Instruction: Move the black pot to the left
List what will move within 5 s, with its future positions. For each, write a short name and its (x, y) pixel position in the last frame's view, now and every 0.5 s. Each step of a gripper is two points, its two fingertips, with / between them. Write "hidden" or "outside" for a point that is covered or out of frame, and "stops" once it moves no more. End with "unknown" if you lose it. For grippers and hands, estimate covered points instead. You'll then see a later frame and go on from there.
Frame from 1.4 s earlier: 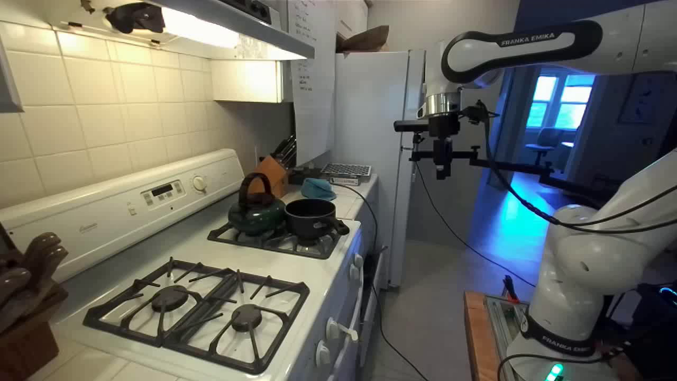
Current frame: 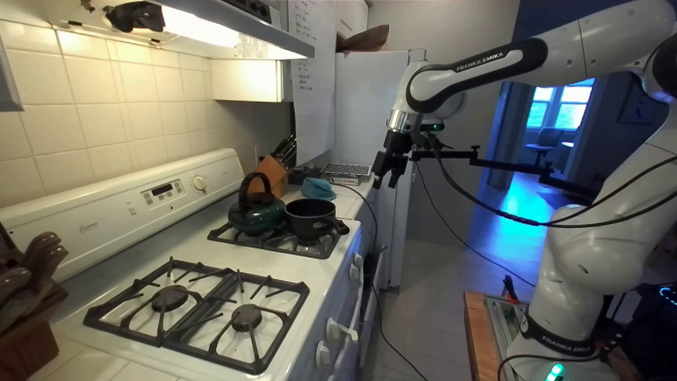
gripper: (392, 187)/(377, 188) (376, 195)/(359, 197) (370, 204)/(352, 207) (364, 203)/(346, 206) (357, 198)/(339, 201) (345, 202)/(325, 207) (338, 207)/(316, 212) (341, 212)/(318, 217) (342, 217)/(319, 222) (337, 220)/(319, 224) (330, 222)/(322, 224)

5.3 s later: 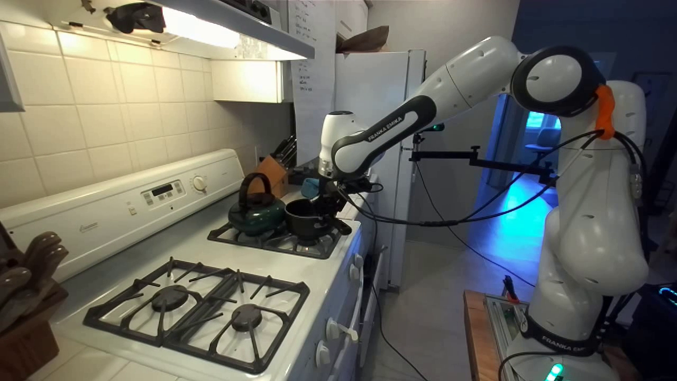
black pot: (312, 219) (312, 219) (309, 222) (307, 225) (307, 225) (306, 226) (299, 231) (295, 232) (292, 234) (288, 237) (284, 240)
gripper: (330, 222)/(322, 224) (330, 222)/(322, 224) (329, 224)/(322, 226) (327, 228)/(319, 230) (327, 228)/(319, 230) (327, 228)/(319, 231) (322, 233)/(315, 235) (317, 237)/(309, 240) (315, 238)/(306, 241) (311, 241)/(303, 244) (309, 242)/(301, 245)

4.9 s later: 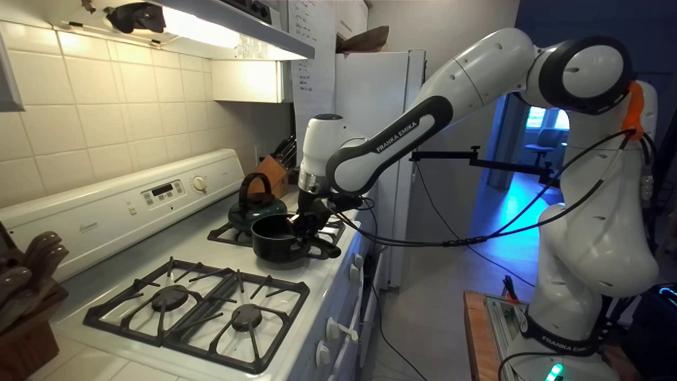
black pot: (285, 239) (279, 246) (273, 252) (272, 253) (269, 254) (264, 261) (258, 271) (255, 278) (253, 280) (252, 283) (249, 287)
gripper: (309, 242)/(301, 245) (304, 240)/(296, 243) (300, 246)/(292, 249) (299, 247)/(291, 251) (301, 258)/(293, 262) (299, 267)/(291, 272) (297, 271)/(289, 277) (297, 277)/(290, 284) (298, 281)/(291, 288) (298, 282)/(291, 290) (296, 286)/(289, 293)

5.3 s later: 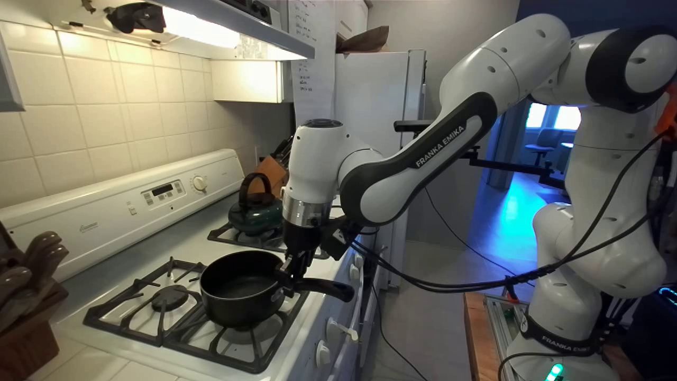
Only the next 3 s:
gripper: (295, 286)/(289, 293) (295, 285)/(289, 293) (297, 274)/(280, 292) (296, 261)/(273, 281) (308, 243)/(285, 258) (328, 224)/(307, 238) (331, 216)/(313, 230)

